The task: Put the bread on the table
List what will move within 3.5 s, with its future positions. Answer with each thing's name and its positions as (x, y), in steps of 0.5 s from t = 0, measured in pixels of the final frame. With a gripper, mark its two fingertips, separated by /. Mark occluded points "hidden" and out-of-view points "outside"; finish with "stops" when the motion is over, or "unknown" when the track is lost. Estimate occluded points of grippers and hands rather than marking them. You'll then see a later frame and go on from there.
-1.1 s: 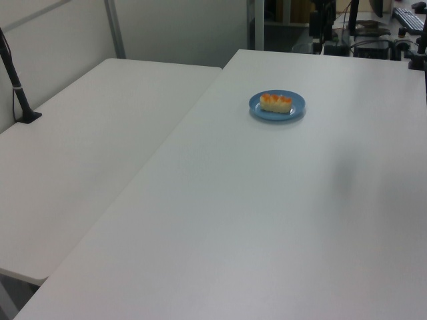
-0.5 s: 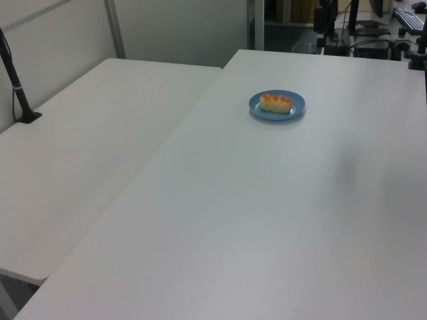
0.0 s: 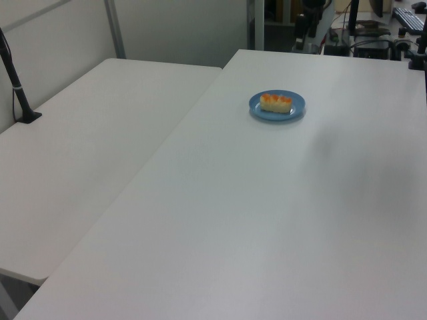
bread loaf with orange crust: (276, 103) (276, 103) (276, 103) (277, 99) (292, 80) (310, 99) (325, 138) (328, 155)
gripper: (312, 37)/(301, 49) (294, 71)/(284, 85) (283, 89)/(273, 103) (275, 95)/(268, 104) (297, 66)/(292, 74) (306, 94)/(304, 102) (323, 135)/(321, 146) (322, 132)/(318, 150)

